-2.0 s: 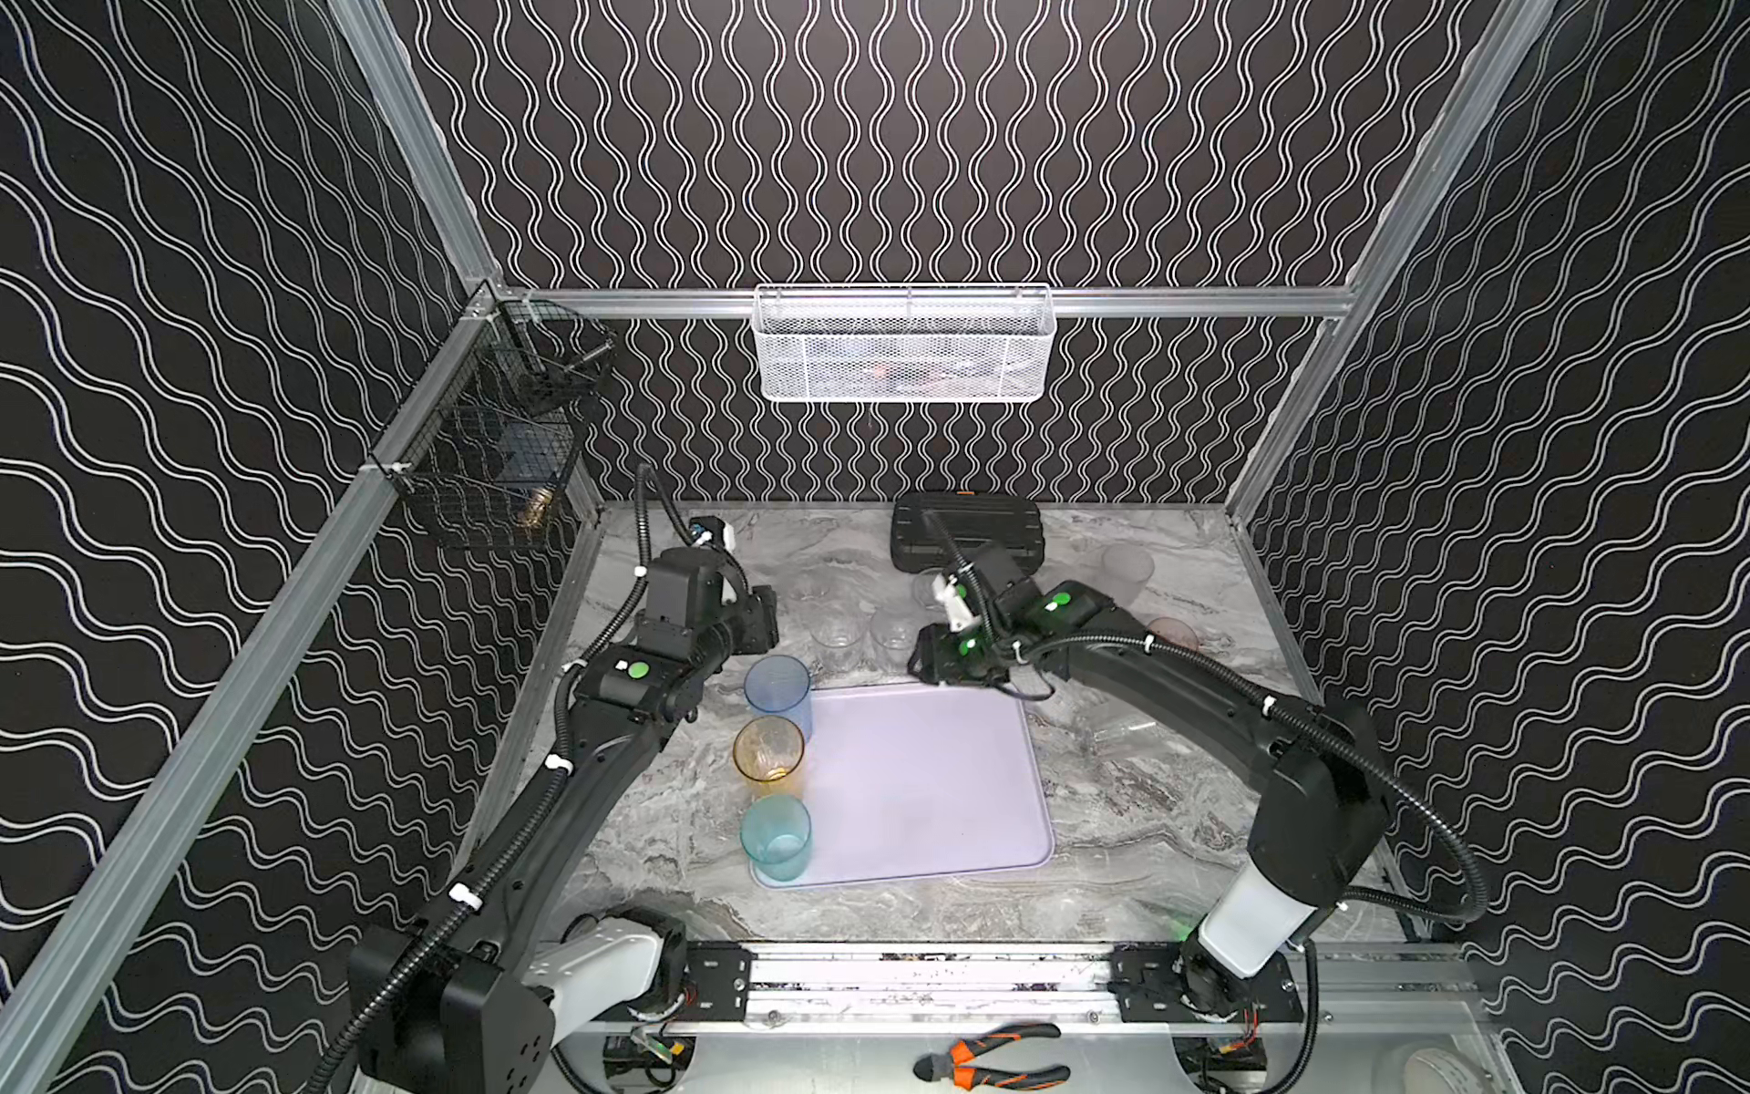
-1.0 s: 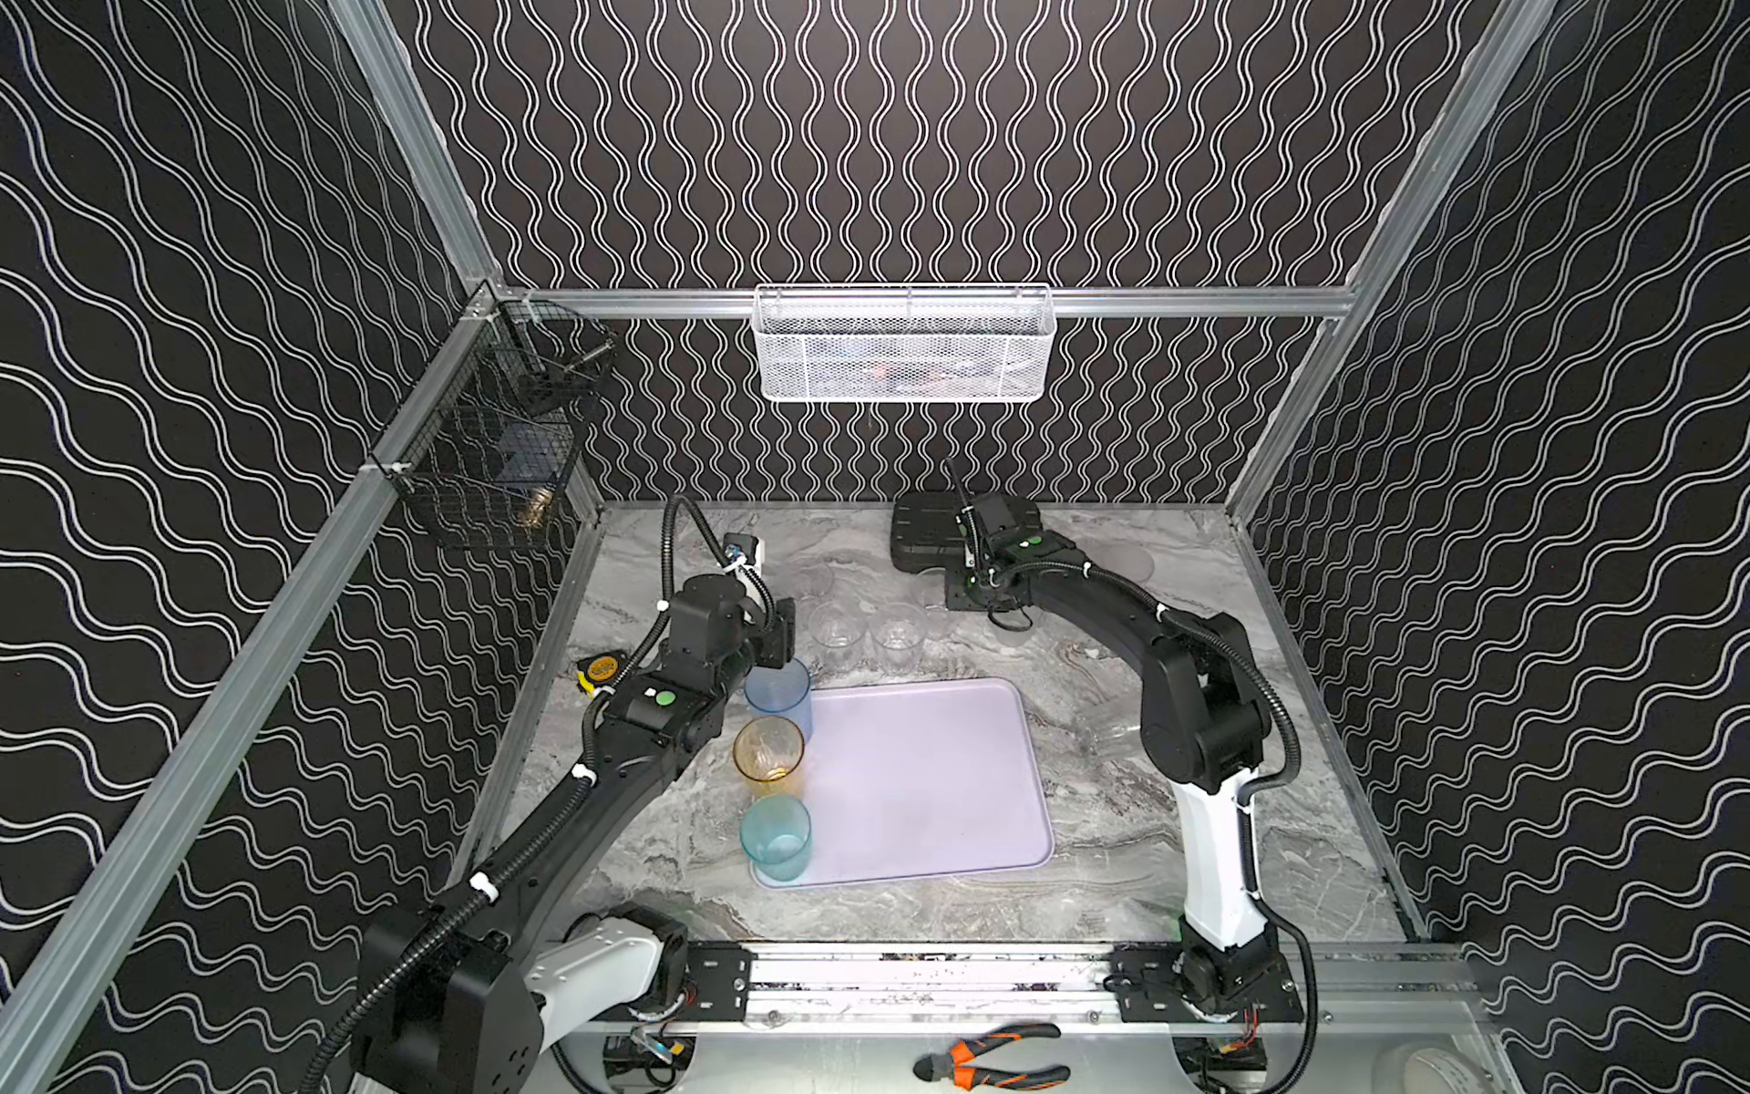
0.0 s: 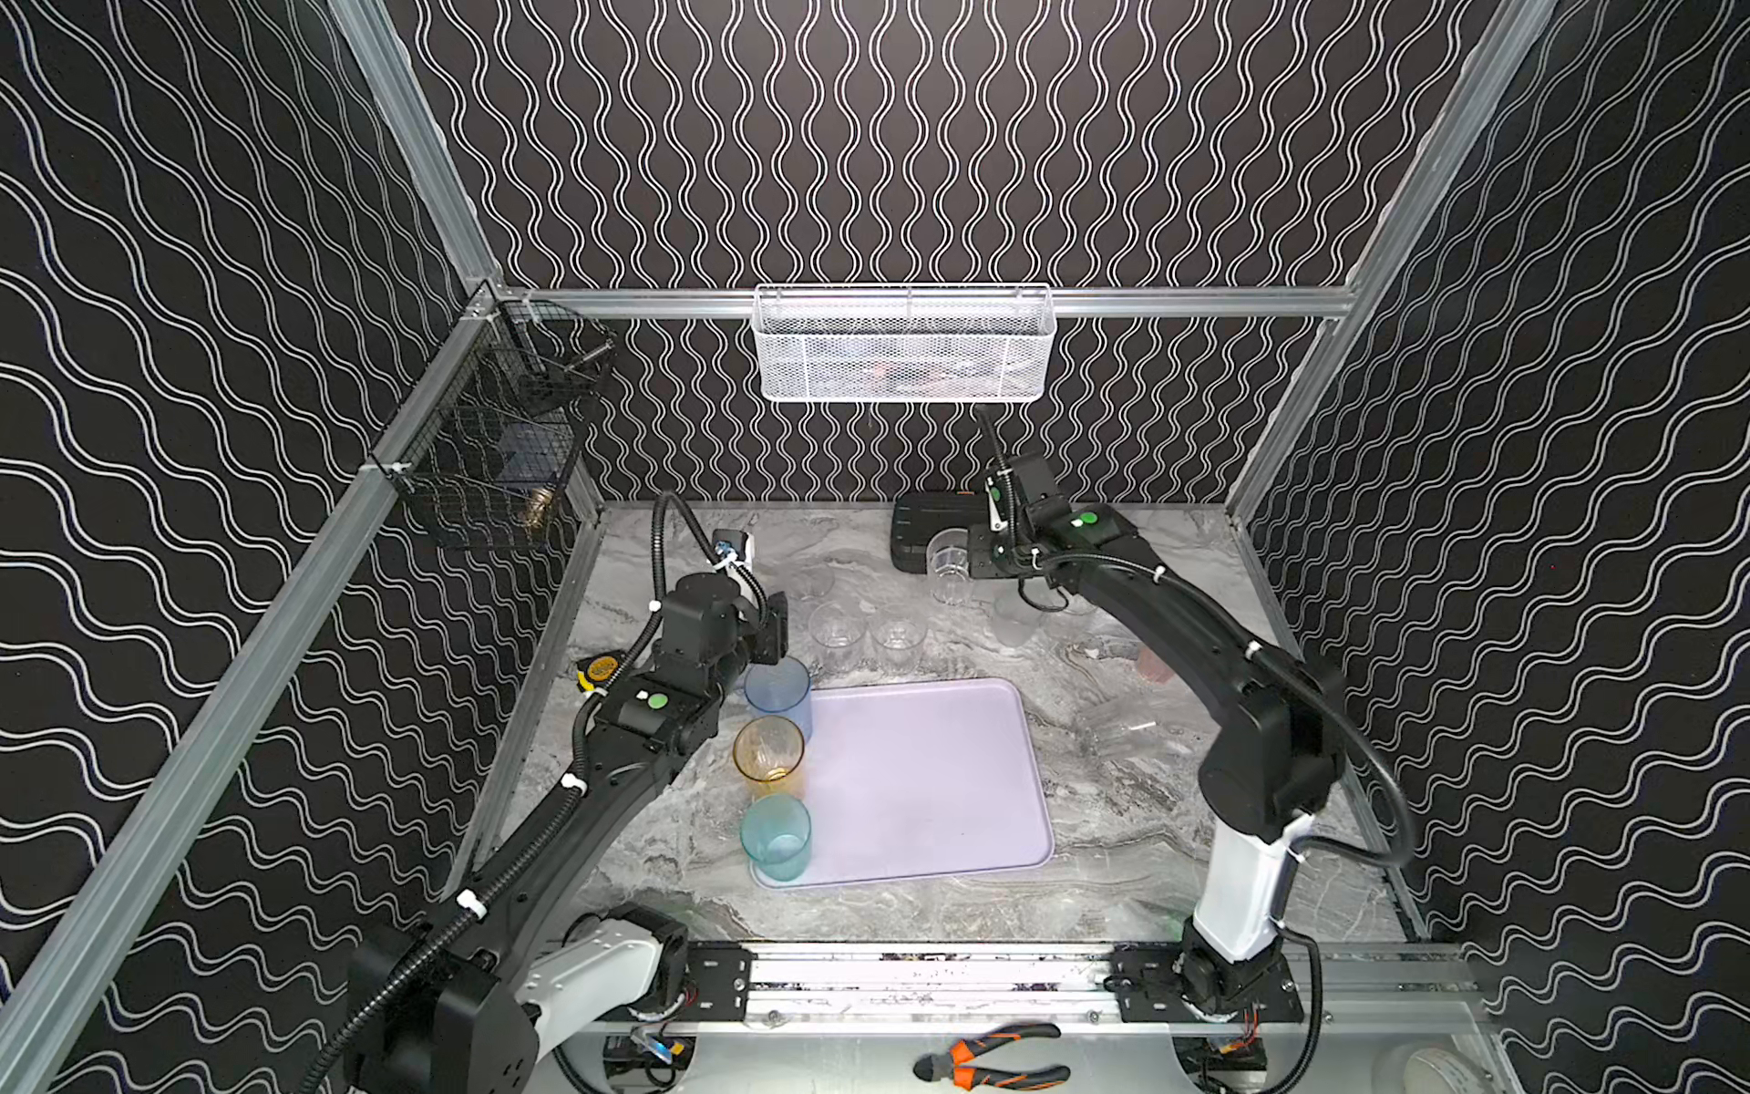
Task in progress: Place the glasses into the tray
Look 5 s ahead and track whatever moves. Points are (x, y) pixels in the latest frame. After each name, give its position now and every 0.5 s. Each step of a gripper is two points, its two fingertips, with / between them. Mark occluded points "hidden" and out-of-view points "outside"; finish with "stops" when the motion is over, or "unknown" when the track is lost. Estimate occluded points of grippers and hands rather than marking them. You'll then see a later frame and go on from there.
clear glass: (949, 558) (898, 667) (861, 728) (848, 712) stops
clear glass: (897, 640) hidden hidden hidden hidden (897, 640) (897, 640) (897, 640) (907, 639) (923, 689) (909, 766)
robot's left gripper: (734, 592)/(784, 597) (722, 609)/(772, 608) (716, 626)/(764, 624) (718, 630)/(765, 627) (721, 630)/(768, 627) (746, 611)/(791, 610) (830, 619)/(868, 630) (846, 639)/(883, 655) (844, 629)/(881, 646) (788, 617)/(833, 631) (710, 653)/(758, 653)
robot's right gripper: (983, 553)/(985, 553) (918, 672)/(921, 671) (882, 696)/(884, 695) (867, 684)/(869, 683) (864, 684)/(878, 679) (904, 620)/(930, 614) (915, 626)/(941, 624) (920, 631)/(928, 631) (942, 605)/(945, 605) (968, 674)/(971, 673) (925, 768)/(929, 766)

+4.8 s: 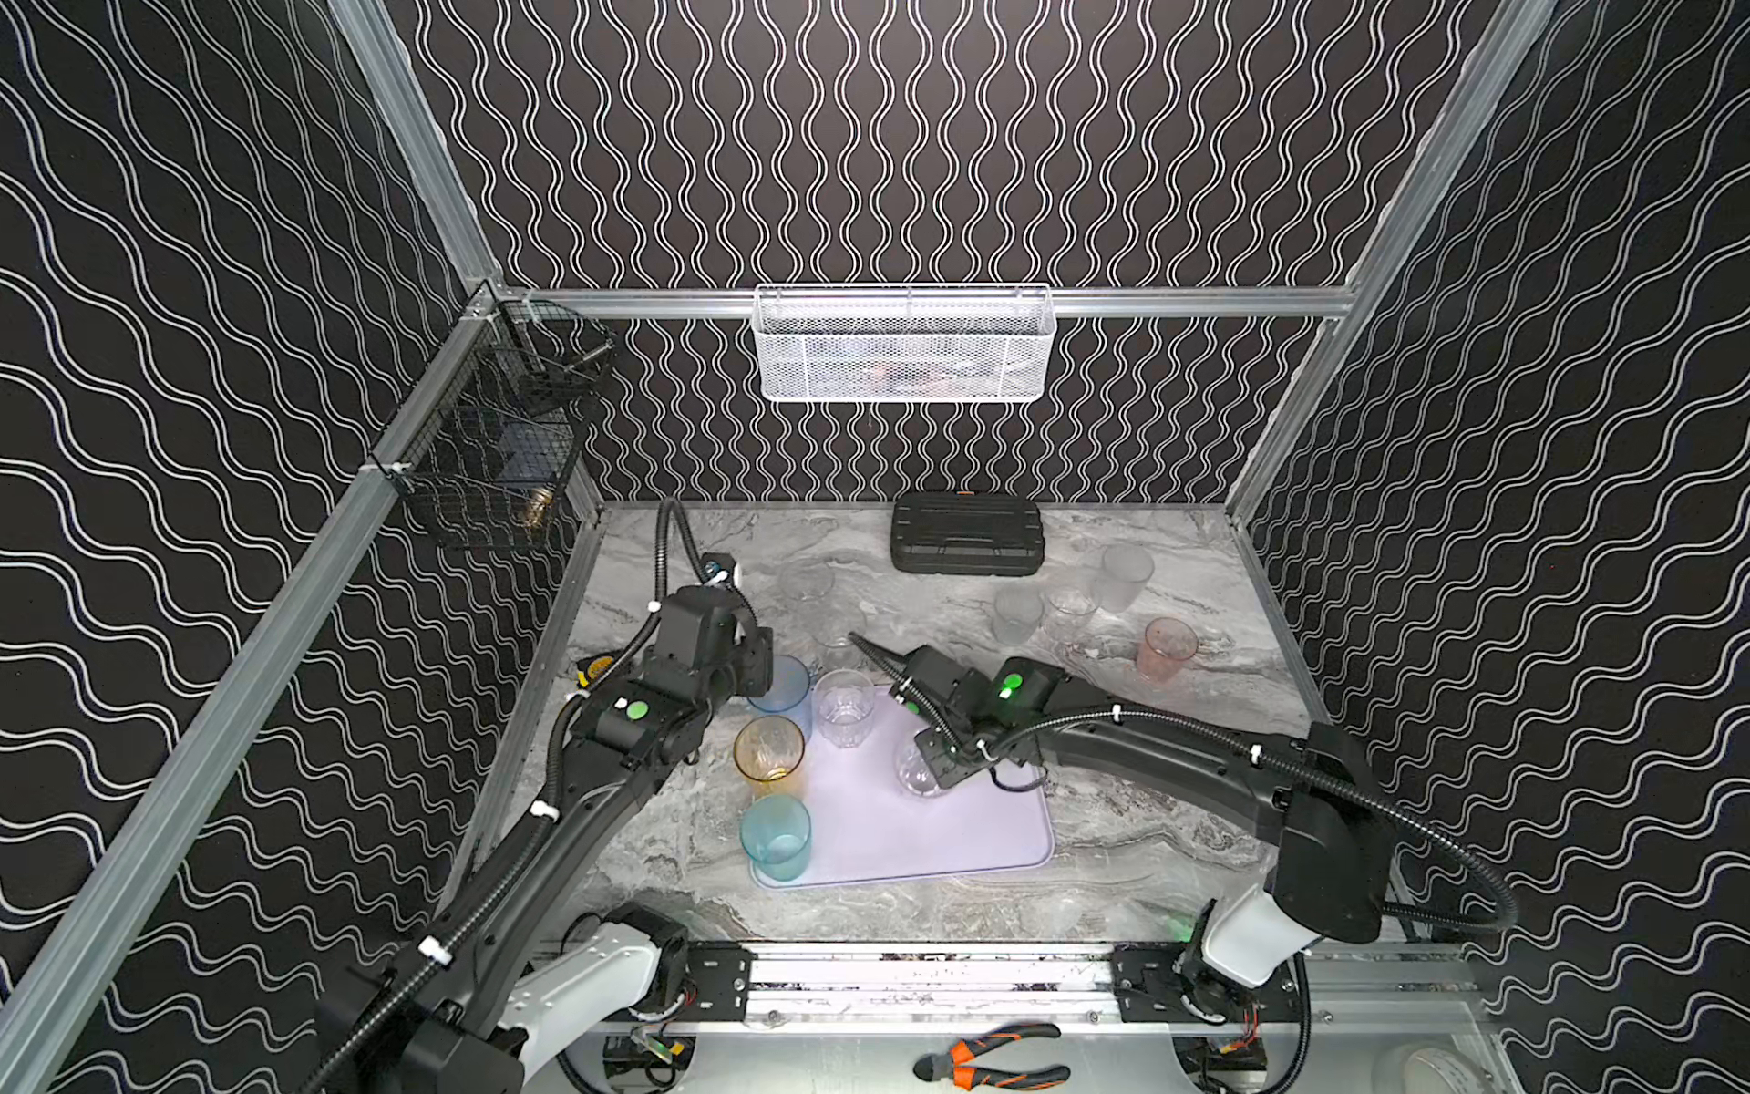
clear glass: (922, 766) (883, 767) (845, 768) stops
clear glass: (839, 629) (839, 629) (839, 629) (839, 629) (839, 629) (839, 629) (839, 629) (841, 628) (849, 623) (878, 621) (933, 699)
robot's left gripper: (719, 635)/(767, 638) (711, 661)/(758, 660) (715, 668)/(761, 667) (717, 667)/(763, 666) (719, 665)/(764, 665) (716, 648)/(762, 647) (754, 626)/(797, 626) stops
robot's right gripper: (950, 750)/(953, 748) (887, 767)/(890, 764) (865, 754)/(868, 752) (863, 746)/(866, 744) (871, 755)/(884, 745) (870, 697)/(896, 683) (871, 620)/(906, 616) (852, 632)/(879, 630) (873, 622)/(880, 621) (898, 602)/(901, 601) (974, 677)/(977, 676)

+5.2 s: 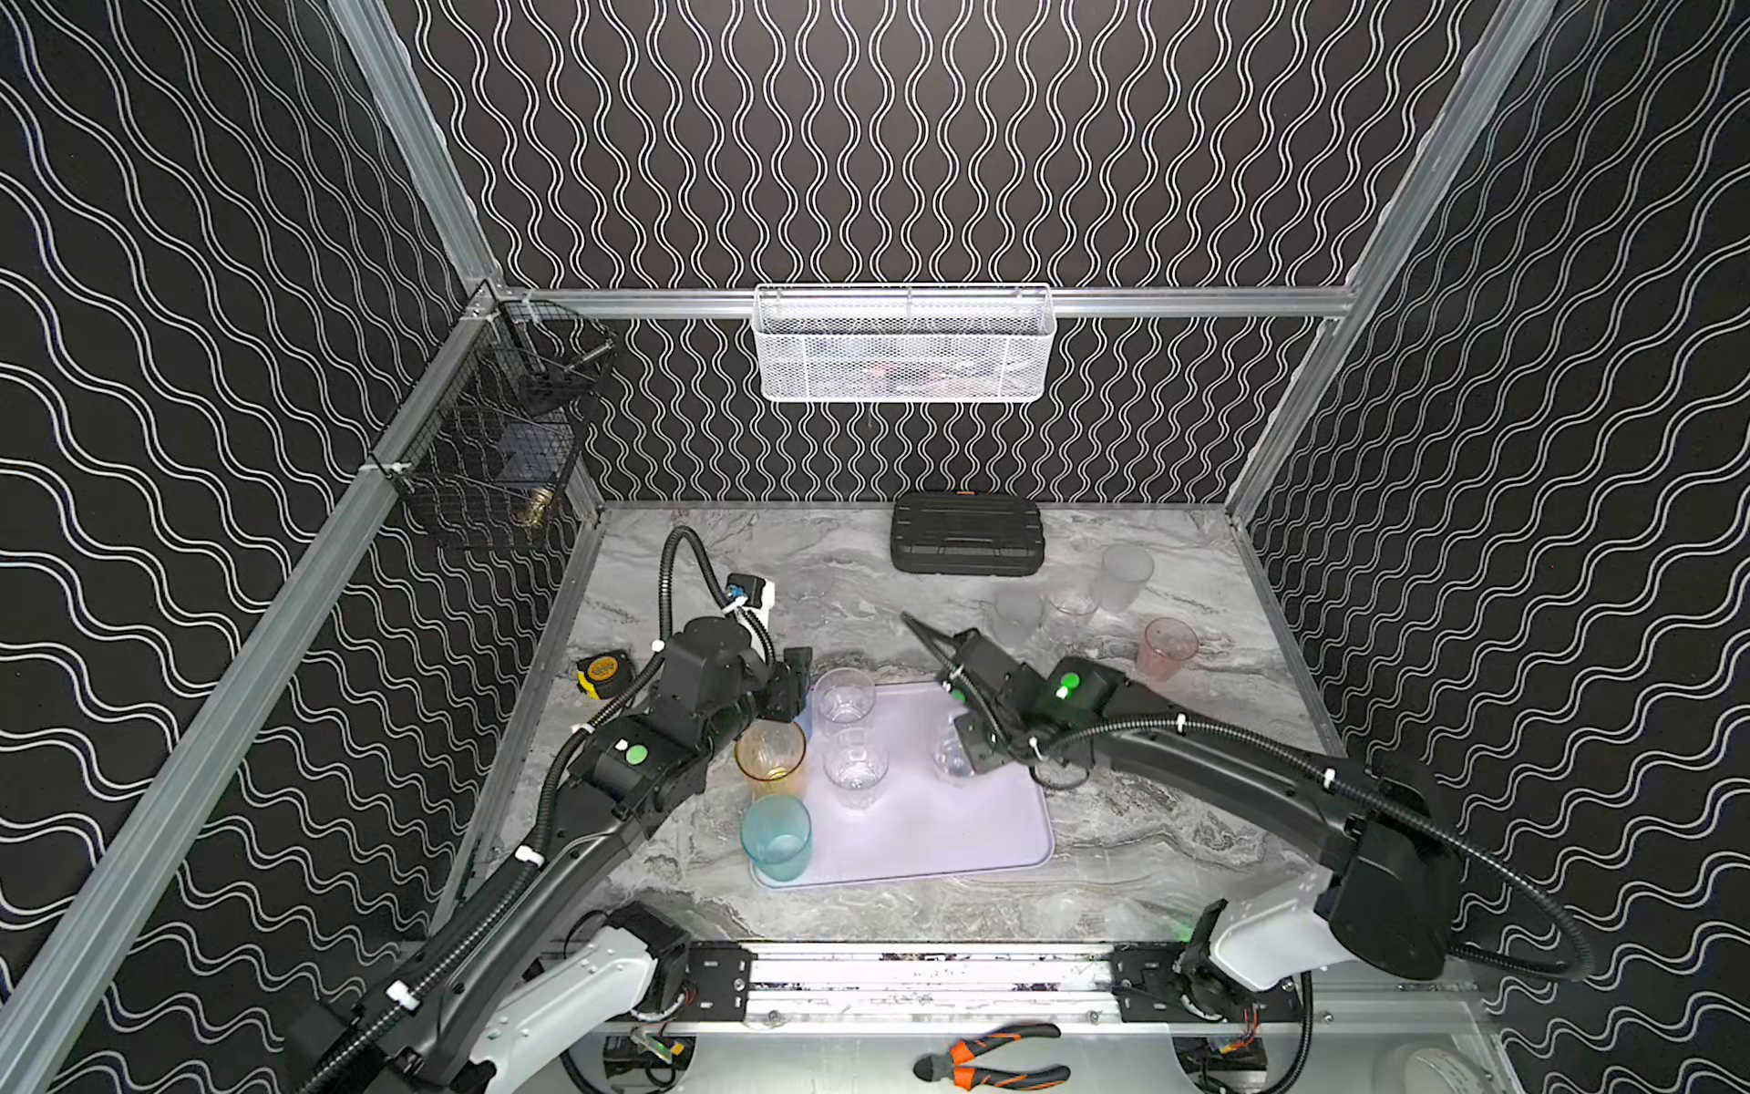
clear glass: (957, 747) (897, 840) (868, 840) stops
clear glass: (807, 588) (807, 588) (807, 588) (807, 588) (807, 588) (807, 588) (807, 588) (808, 585) (822, 570) (875, 554) (951, 654)
robot's left gripper: (766, 647)/(810, 653) (749, 660)/(795, 665) (745, 661)/(791, 666) (746, 652)/(794, 657) (774, 611)/(822, 621) (768, 570)/(808, 570) (778, 573)/(810, 569) (788, 585)/(799, 584) (787, 564)/(793, 564) (851, 546)/(857, 547) (925, 642)/(930, 644)
robot's right gripper: (985, 732)/(989, 731) (925, 816)/(928, 814) (886, 819)/(889, 817) (864, 796)/(888, 782) (923, 635)/(954, 629) (871, 593)/(906, 588) (895, 619)/(931, 614) (896, 618)/(932, 613) (913, 614)/(949, 609) (958, 620)/(996, 618) (1016, 662)/(1057, 664)

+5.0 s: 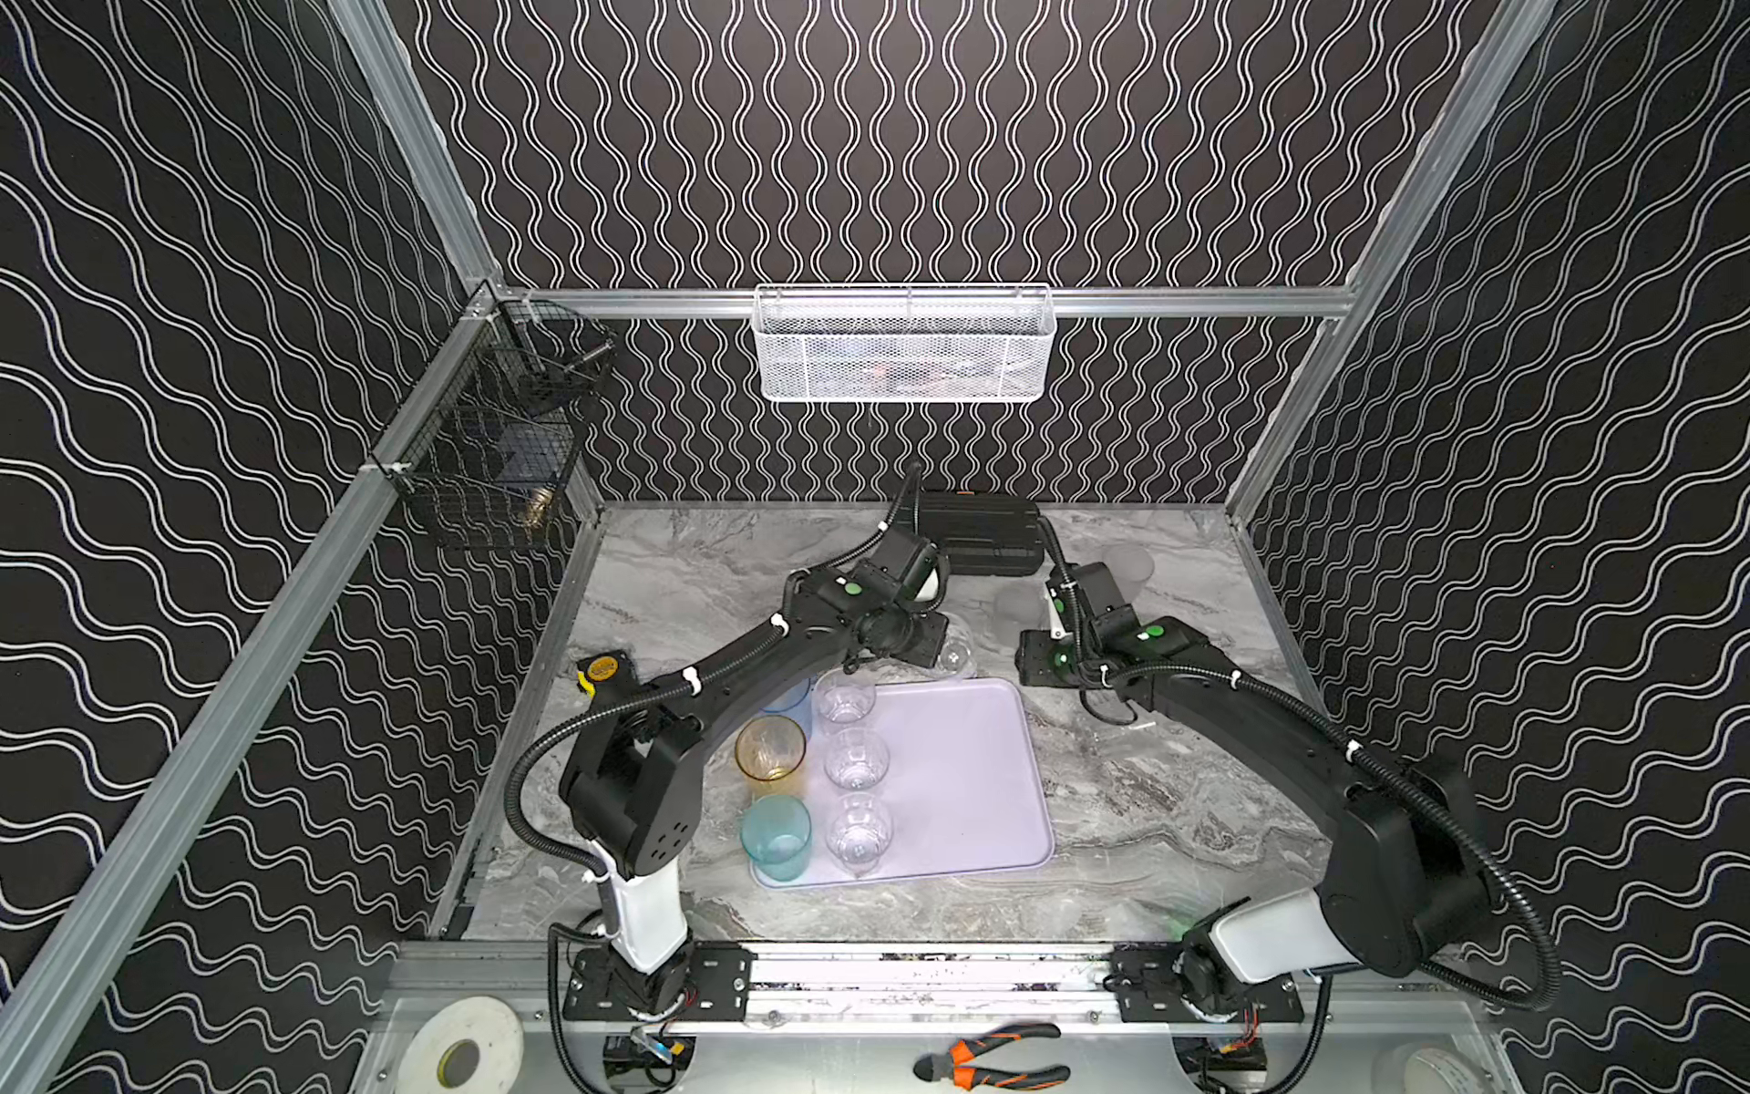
clear glass: (951, 651) (943, 695) (939, 702) (935, 708) (928, 710) (922, 711) stops
robot's left gripper: (924, 639)/(930, 641) (919, 684)/(924, 686) (912, 686)/(924, 692) (915, 655)/(939, 667) (853, 621)/(879, 630) (842, 615)/(868, 623) (838, 607)/(870, 616) (875, 613)/(907, 625) (874, 620)/(906, 634) stops
robot's right gripper: (1016, 660)/(1057, 662) (1006, 682)/(1044, 685) (988, 702)/(1023, 707) (966, 698)/(1000, 704) (936, 712)/(969, 715) (916, 713)/(949, 715) (926, 674)/(962, 674) (1076, 670)/(1130, 680) (1111, 688)/(1170, 711) (1092, 708)/(1141, 732) (1086, 738)/(1121, 759)

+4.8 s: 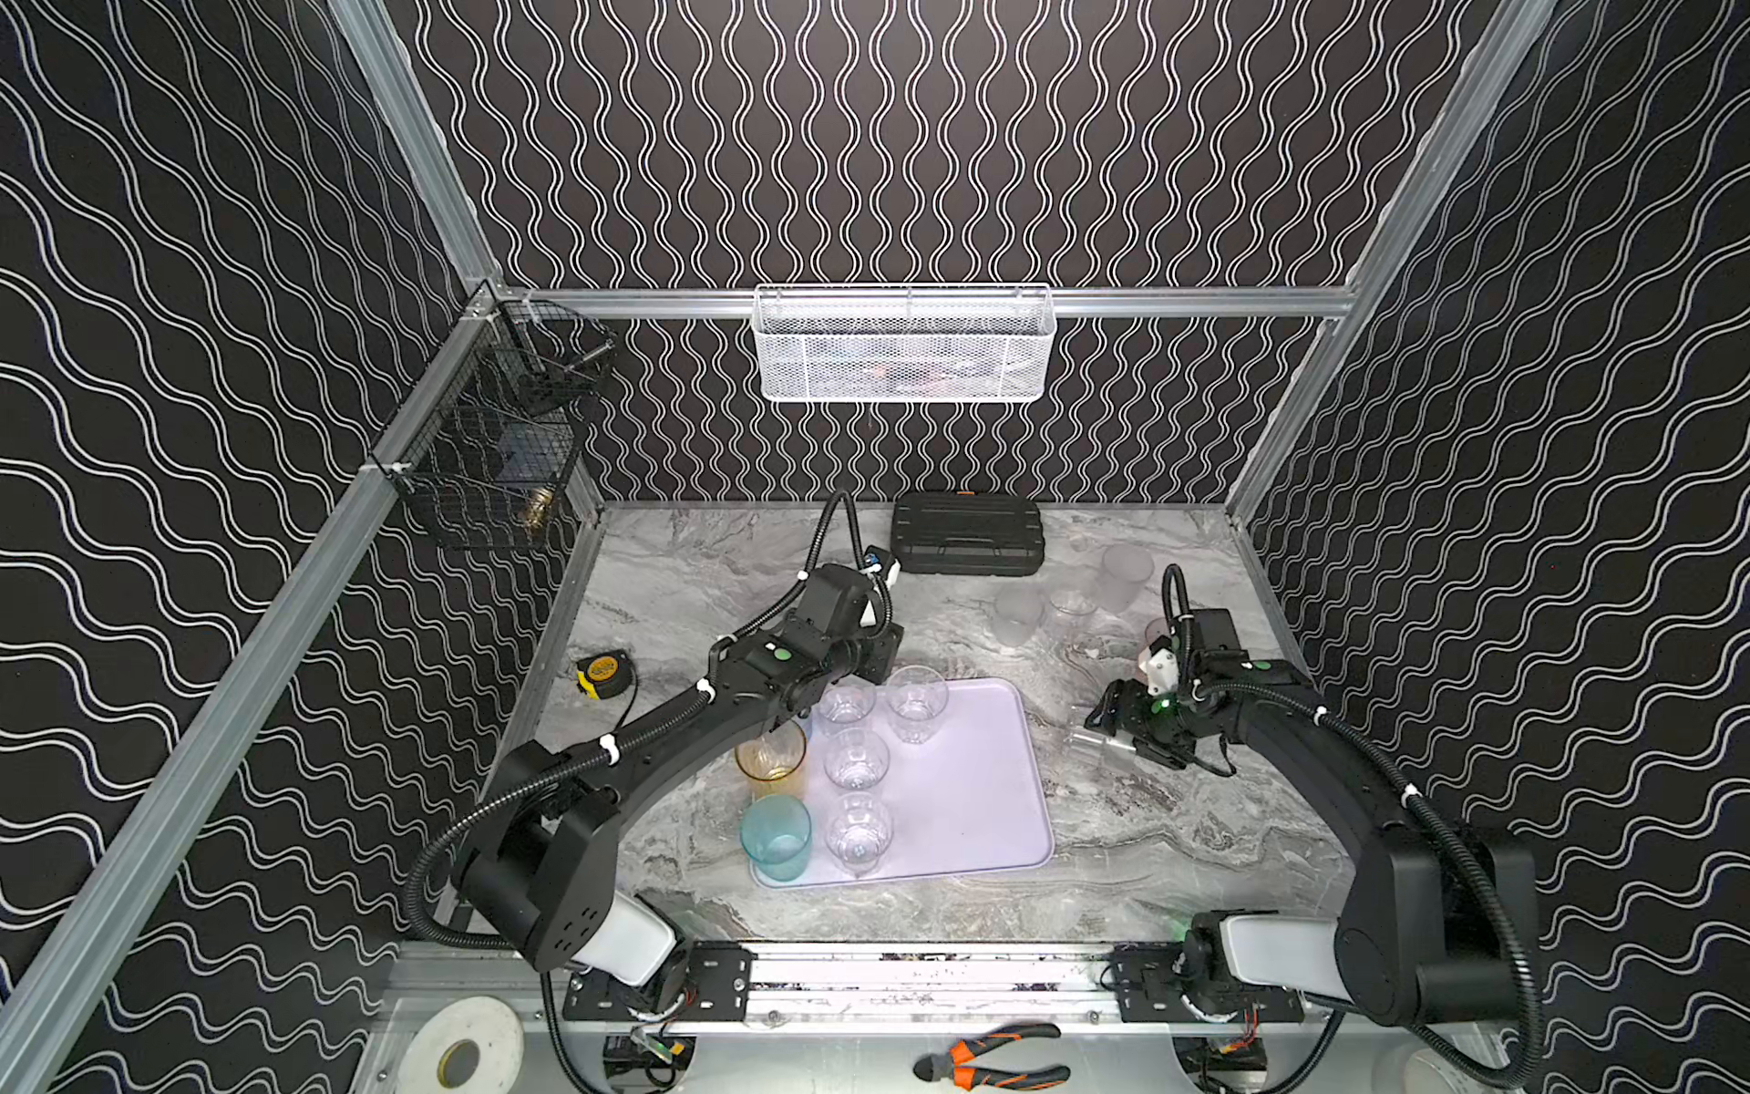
clear glass: (1116, 728) (1123, 722) (1103, 705) (1031, 750) (976, 787) (943, 787) (935, 779) (938, 774) (930, 769) stops
robot's left gripper: (870, 623)/(902, 637) (870, 625)/(902, 638) (869, 622)/(901, 635) (836, 609)/(870, 617) (813, 606)/(847, 610) (810, 609)/(843, 613) (811, 610)/(844, 614) (861, 622)/(894, 632) (850, 646)/(884, 657) (848, 646)/(882, 658) (835, 590)/(878, 603)
robot's right gripper: (1087, 725)/(1128, 747) (1091, 732)/(1109, 743) (1084, 703)/(1087, 704) (999, 750)/(1003, 749) (971, 808)/(974, 806) (935, 801)/(938, 799) (899, 765)/(924, 751) (956, 766)/(988, 757) (947, 759)/(956, 756) (939, 747)/(954, 741) (983, 640)/(1016, 639)

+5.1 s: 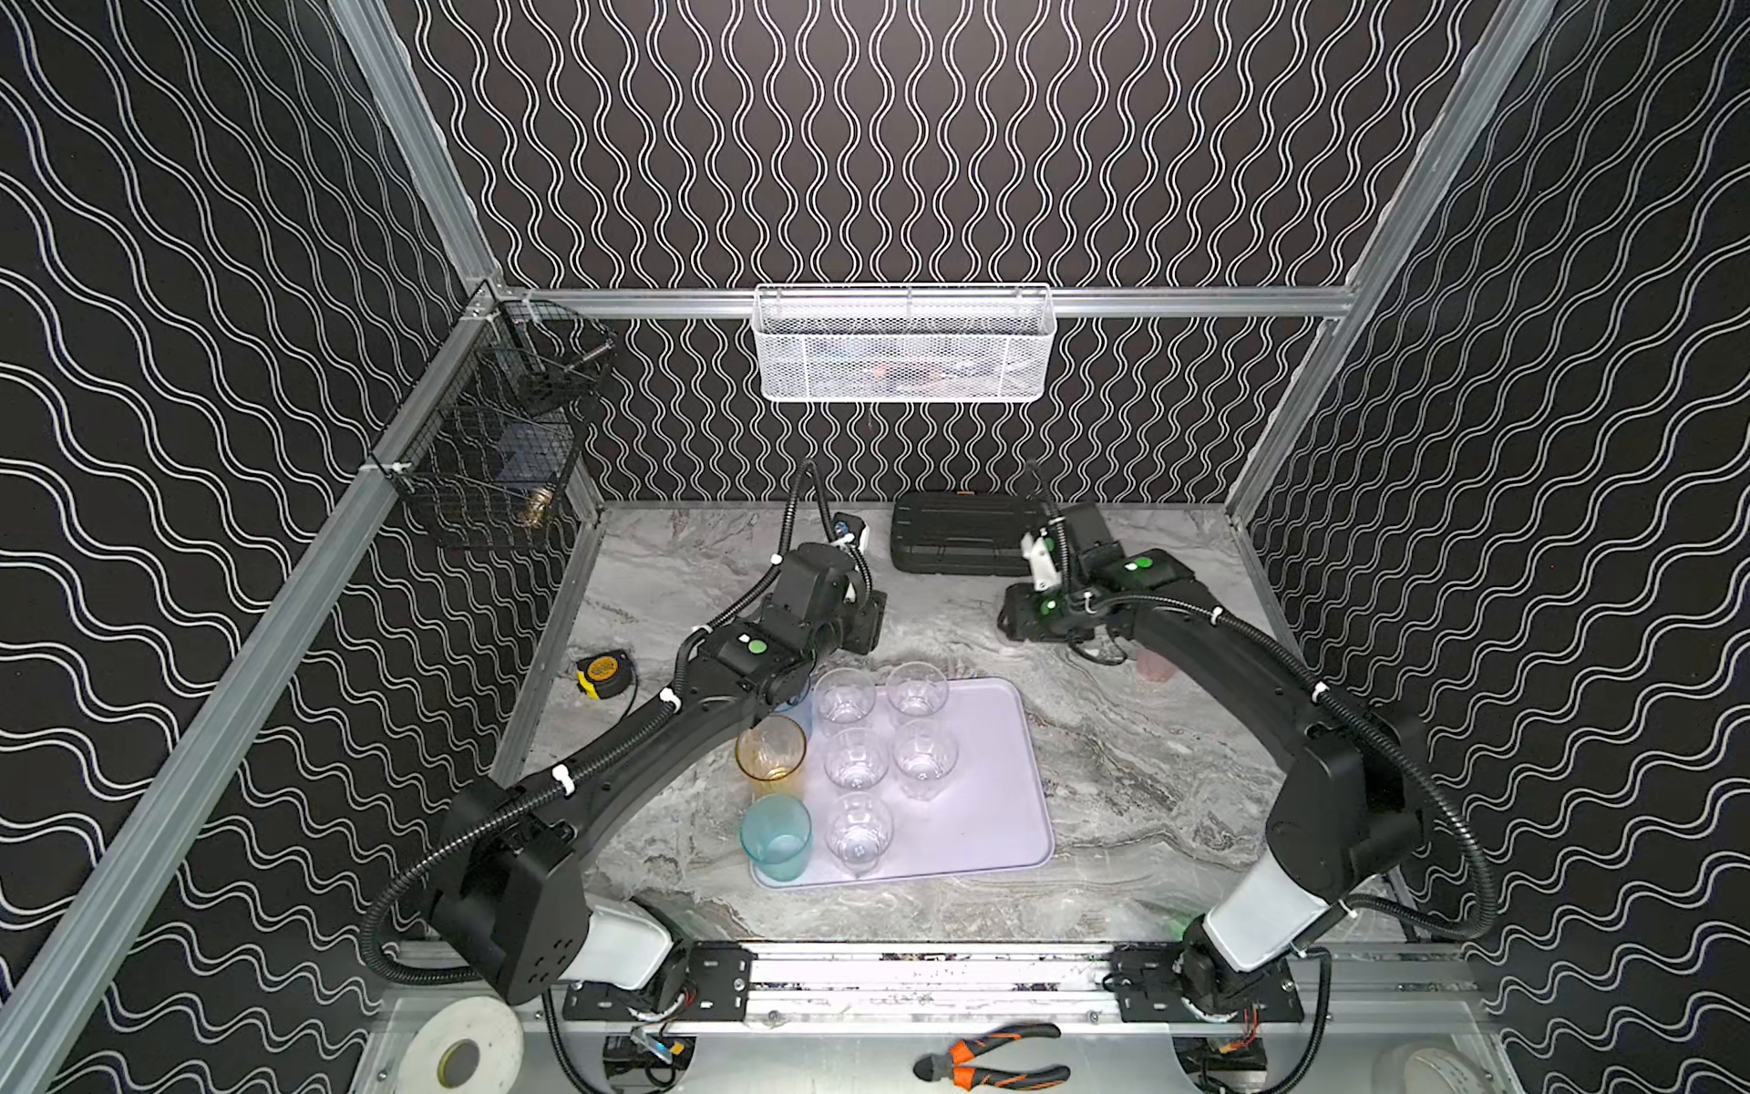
clear glass: hidden (1072, 599) (1072, 599) (1081, 581) (1043, 621) (1012, 745) (988, 823) (955, 839) (943, 833) stops
robot's left gripper: (837, 586)/(880, 598) (884, 620)/(925, 640) (886, 619)/(927, 640) (885, 604)/(926, 625) (854, 600)/(898, 618) (786, 642)/(832, 653) (762, 673)/(807, 680) stops
robot's right gripper: (998, 625)/(1032, 626) (1075, 583)/(1108, 596) (1083, 603)/(1099, 609) (1101, 589)/(1104, 590) (1070, 607)/(1073, 607) (1053, 733)/(1056, 732) (1014, 803)/(1017, 801) (982, 823)/(985, 821) (963, 817)/(967, 814) (956, 807)/(960, 805) (949, 781)/(977, 765)

